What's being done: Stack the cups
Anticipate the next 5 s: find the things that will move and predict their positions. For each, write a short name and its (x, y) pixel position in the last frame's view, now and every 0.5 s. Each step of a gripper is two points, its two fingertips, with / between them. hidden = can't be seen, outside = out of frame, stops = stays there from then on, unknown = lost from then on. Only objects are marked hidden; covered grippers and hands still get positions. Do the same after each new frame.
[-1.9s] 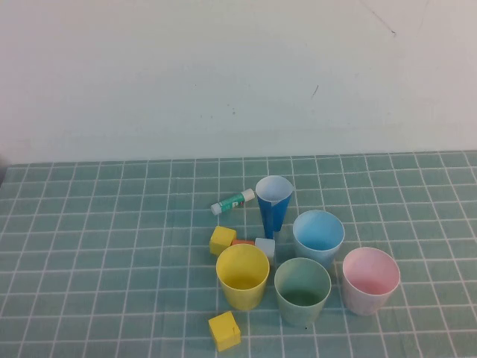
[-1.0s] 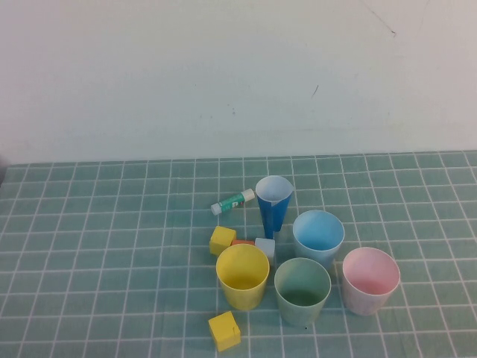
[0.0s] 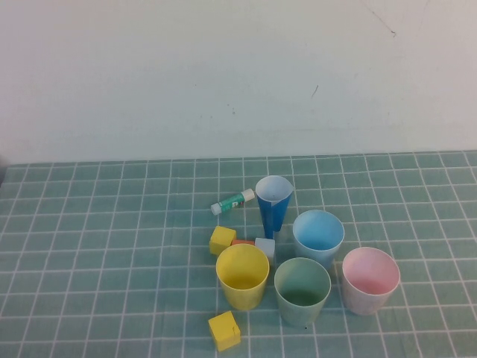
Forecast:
yellow cup: (243, 277) (243, 277) (243, 277) (243, 277) (243, 277) (243, 277) (243, 277) (243, 277) (247, 279) (236, 188) (281, 250)
robot's left gripper: outside (22, 344)/(22, 344) (25, 284)/(25, 284) (93, 230)/(93, 230) (153, 231)/(153, 231) (174, 225)/(195, 235) (199, 258)/(228, 269) (208, 248)/(235, 262) (229, 263)/(230, 263) (244, 192)/(244, 192) (285, 248)/(286, 249)

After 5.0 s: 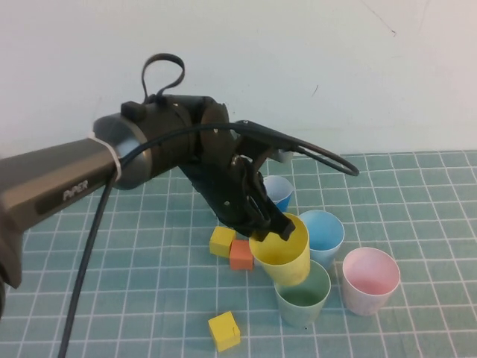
yellow cup: (281, 250) (297, 273) (301, 282) stops
light blue cup: (318, 240) (318, 240) (318, 240) (318, 240) (318, 240) (318, 240) (318, 240) (318, 240) (337, 248) (369, 260) (382, 257)
robot's left gripper: (285, 248)/(286, 249) (301, 271)/(301, 271) (286, 260)/(312, 279) (245, 190)/(245, 191) (143, 251)/(144, 251) (64, 299)/(65, 299) (51, 308)/(52, 308) (32, 319)/(33, 319) (29, 316)/(30, 316) (30, 310)/(30, 310) (33, 303)/(34, 303)
robot's right gripper: outside outside outside outside (463, 187)/(463, 187) (386, 198)/(386, 197) (332, 216)/(342, 199) (321, 232)/(330, 220) (346, 183)/(347, 182) (390, 209)/(391, 208) (385, 234)/(386, 233)

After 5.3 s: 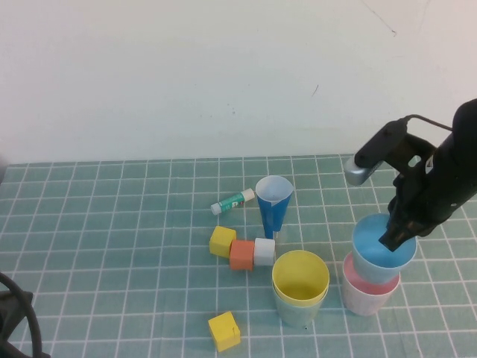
light blue cup: (383, 249) (378, 268) (374, 273) (380, 267) (362, 225) (323, 251) (313, 260) (303, 270) stops
pink cup: (370, 281) (372, 280) (373, 281) (377, 274) (356, 231) (320, 258) (312, 267) (303, 276) stops
robot's left gripper: (33, 303)/(34, 303) (34, 302)/(34, 302) (34, 302)/(34, 302) (34, 302)/(34, 302) (23, 315)/(23, 315) (6, 335)/(6, 335) (13, 330)/(13, 330) (33, 320)/(33, 320) (57, 338)/(57, 338) stops
robot's right gripper: (395, 229)/(396, 228) (389, 245)/(403, 232) (385, 269)/(407, 254) (394, 256)/(396, 254) (362, 218)/(364, 215) (328, 244)/(330, 241) (313, 237)/(323, 224) (335, 200)/(335, 200) (455, 280)/(455, 280) (458, 308)/(458, 308) outside

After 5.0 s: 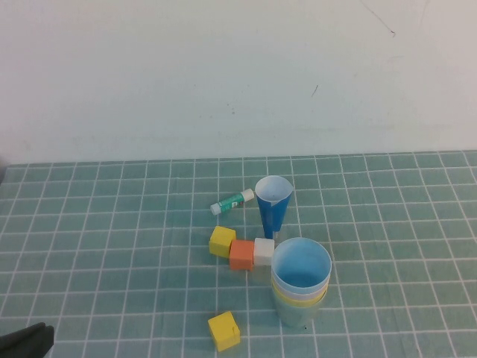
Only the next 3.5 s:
robot's left gripper: (56, 341)/(56, 341) (56, 341)/(56, 341) (56, 341)/(56, 341) (56, 341)/(56, 341) (58, 342)/(58, 343) (5, 344)/(5, 344) outside outside

